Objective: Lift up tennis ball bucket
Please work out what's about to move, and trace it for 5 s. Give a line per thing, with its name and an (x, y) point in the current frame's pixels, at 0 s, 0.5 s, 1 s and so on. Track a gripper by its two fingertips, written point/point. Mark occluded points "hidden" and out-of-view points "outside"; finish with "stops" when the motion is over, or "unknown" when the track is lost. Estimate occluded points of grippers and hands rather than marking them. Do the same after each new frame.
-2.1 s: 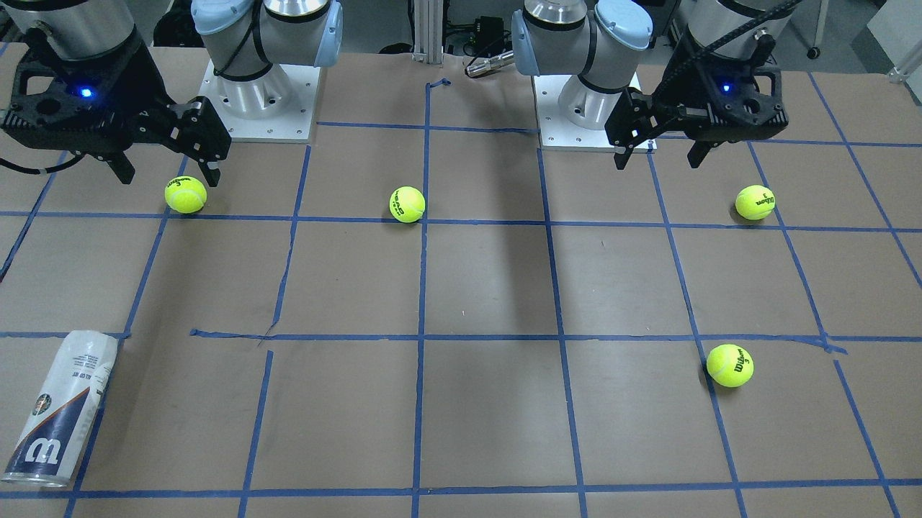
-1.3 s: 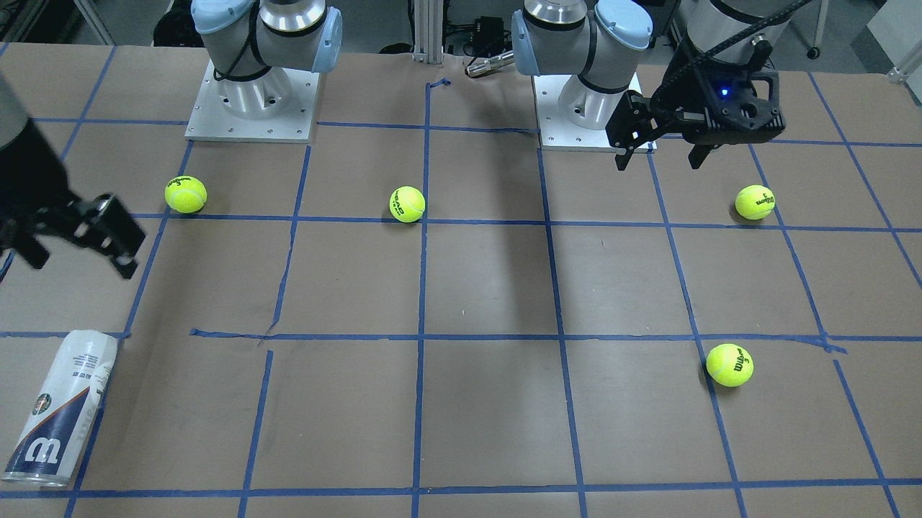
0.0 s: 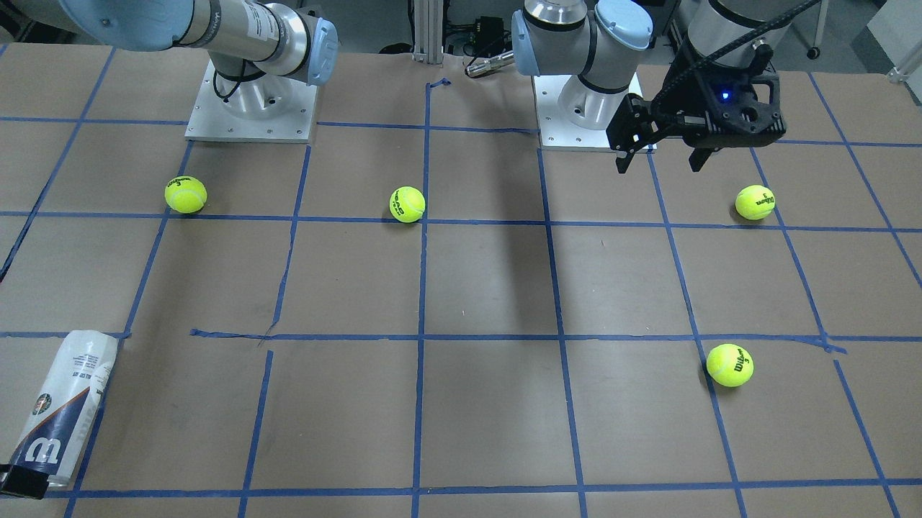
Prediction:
white and blue tennis ball can: (62, 407) (62, 407) (62, 407) (72, 397) (125, 386) (248, 372) (371, 359) (408, 354) (433, 351) (448, 350) (448, 350)
robot's left gripper: (689, 168)/(622, 170) (690, 169)/(624, 171) (690, 169)/(623, 171) (692, 169)/(625, 171) (698, 166)/(631, 169) (705, 165)/(638, 169) (705, 167)/(638, 170) (705, 168)/(638, 171) (705, 168)/(638, 172) (705, 169)/(637, 172) (711, 185)/(643, 189)
robot's right gripper: (40, 491)/outside (65, 479)/(1, 473) (70, 481)/(10, 476) (64, 477)/(11, 474) (145, 455)/(83, 468) (356, 404)/(307, 439) (468, 351)/(453, 395) (484, 326)/(485, 367) (504, 313)/(509, 351) (500, 313)/(503, 360) (424, 329)/(405, 384)

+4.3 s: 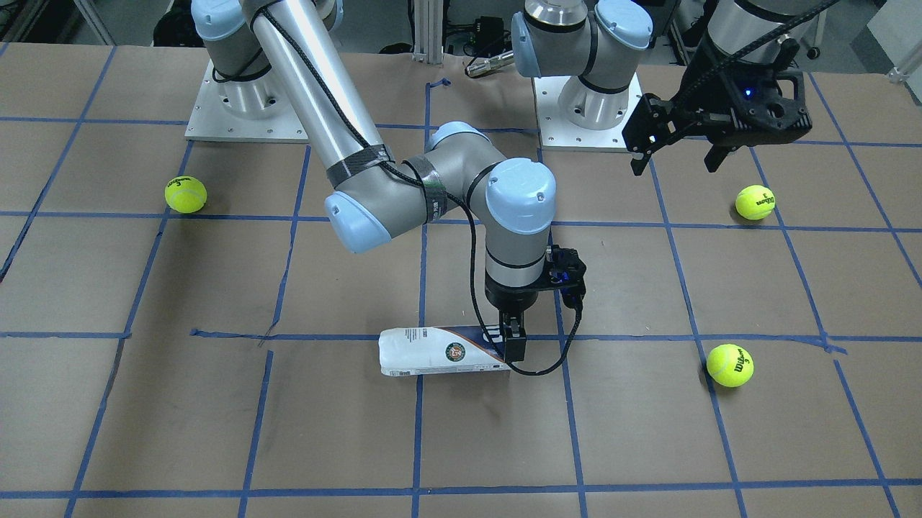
white and blue tennis ball can: (448, 350) (448, 350) (448, 350) (448, 350) (448, 350) (448, 350) (434, 342) (426, 328) (443, 312) (477, 327) (514, 344)
robot's left gripper: (705, 168)/(638, 172) (707, 176)/(640, 180) (683, 213)/(621, 213) (585, 298)/(537, 289) (540, 349)/(500, 339) (516, 364)/(478, 355) (503, 356)/(466, 353) (479, 353)/(465, 353) (474, 359)/(470, 359) (488, 382)/(484, 383) (526, 393)/(522, 394)
robot's right gripper: (504, 310)/(508, 354) (464, 328)/(458, 380) (347, 321)/(299, 374) (243, 254)/(162, 285) (206, 221)/(122, 224) (200, 211)/(121, 202) stops

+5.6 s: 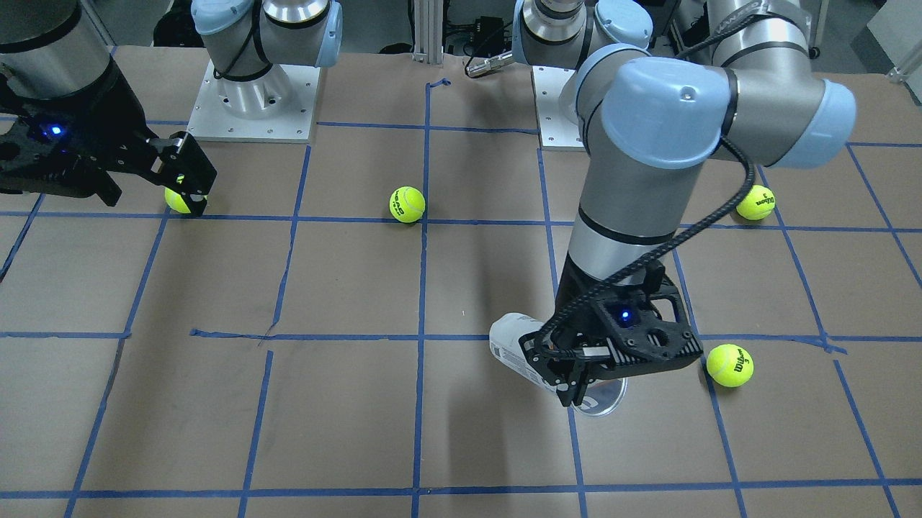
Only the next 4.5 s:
white and blue tennis ball can: (555, 364) (545, 394) (535, 422) (527, 420) (518, 418) (517, 410) (515, 403) (514, 398) stops
robot's left gripper: (571, 401)/(565, 402) (551, 434)/(546, 435) (524, 440)/(518, 440) (505, 432)/(499, 432) (496, 433)/(491, 433) (490, 434)/(485, 434) (488, 432)/(464, 430) (502, 404)/(428, 397) (557, 352)/(481, 351) (654, 288)/(581, 297)

